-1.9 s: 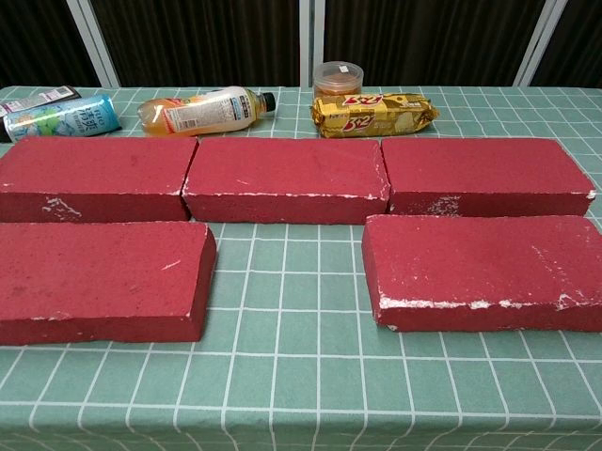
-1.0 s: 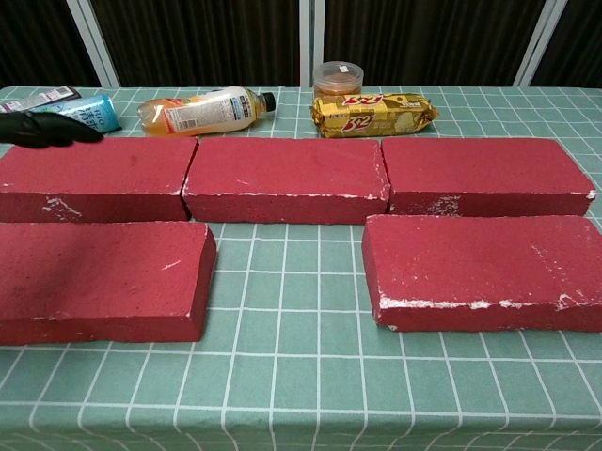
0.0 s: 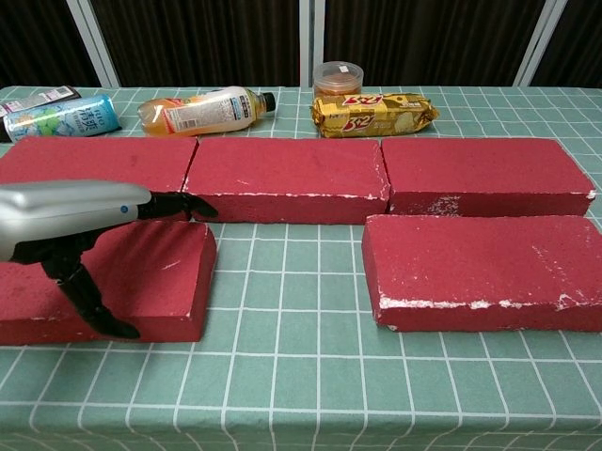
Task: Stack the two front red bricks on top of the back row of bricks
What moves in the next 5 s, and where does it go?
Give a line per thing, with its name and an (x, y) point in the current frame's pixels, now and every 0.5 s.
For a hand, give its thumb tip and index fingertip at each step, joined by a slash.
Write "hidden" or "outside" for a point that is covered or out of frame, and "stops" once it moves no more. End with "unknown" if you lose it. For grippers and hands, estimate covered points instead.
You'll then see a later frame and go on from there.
red brick: (90, 281) (90, 280) (90, 279) (89, 280) (80, 233) (107, 142) (172, 136) (185, 139) (176, 149) stops
left robot hand: (137, 335)/(216, 214) (126, 331)/(200, 215) (118, 331)/(191, 217) (115, 334)/(190, 216) (101, 290)/(177, 163) (153, 181)/(209, 77) (218, 166)/(265, 81) (227, 170)/(277, 91) (219, 179)/(274, 104) (219, 177)/(274, 102) (217, 182)/(271, 107)

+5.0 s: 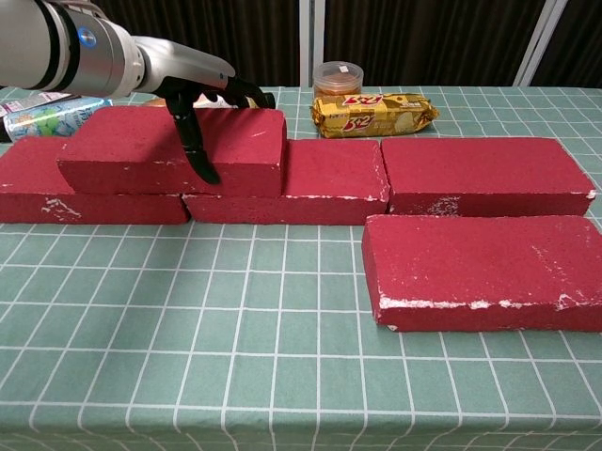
red brick with chipped white edge: (495, 272) (495, 272) (495, 272) (495, 272) (495, 272) (495, 272) (495, 272) (495, 272) (495, 272) (493, 272) (503, 233)
left robot hand: (217, 182)/(271, 107) (213, 185)/(269, 106) (212, 176)/(265, 101) (164, 144)/(224, 56) outside outside outside outside outside outside outside
right robot hand: outside outside outside outside outside (600, 282)/(574, 163) (597, 299)/(508, 180) (563, 316)/(462, 200) (538, 326)/(445, 211) (530, 326)/(442, 210) (544, 291)/(452, 166)

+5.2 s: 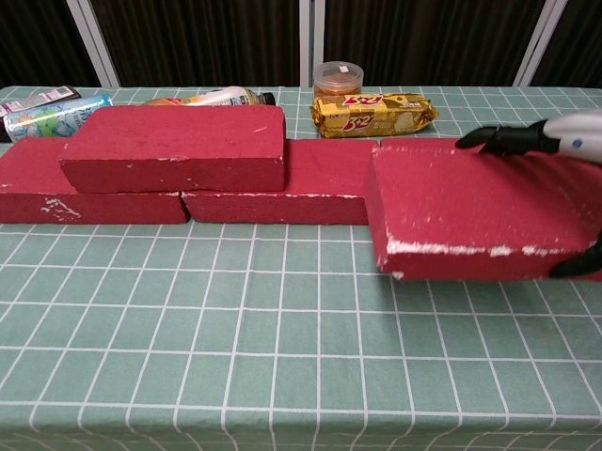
red brick with chipped white edge: (508, 214) (497, 104) (447, 115) (411, 133) (401, 140) (396, 145) (399, 146) (391, 148) (389, 149) (386, 151) (383, 153)
right robot hand: (551, 273)/(457, 145) (527, 151)/(445, 41) (471, 154)/(399, 61) (433, 168)/(368, 83) (421, 174)/(360, 92) (416, 178)/(356, 97) (418, 179)/(358, 99) (411, 181)/(352, 101) (408, 182)/(350, 102) (406, 184)/(347, 104) (404, 186)/(345, 106)

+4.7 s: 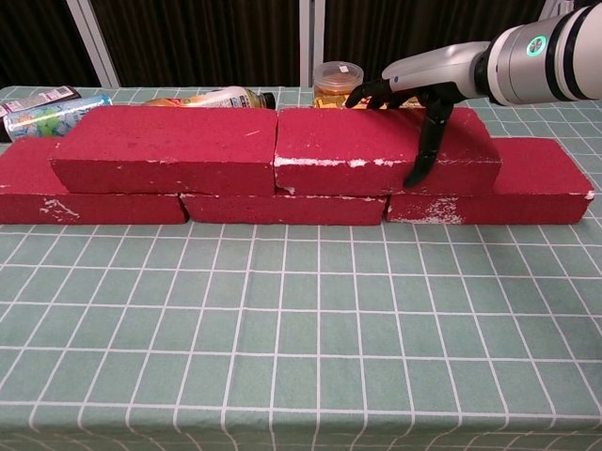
right robot hand: (405, 185)/(346, 105) (403, 187)/(343, 107) (405, 176)/(342, 92) (488, 120)/(454, 26) (526, 117)/(492, 31) (507, 135)/(469, 56) (489, 140)/(453, 60) (484, 141)/(447, 63) (498, 134)/(458, 50) (522, 121)/(478, 28) outside

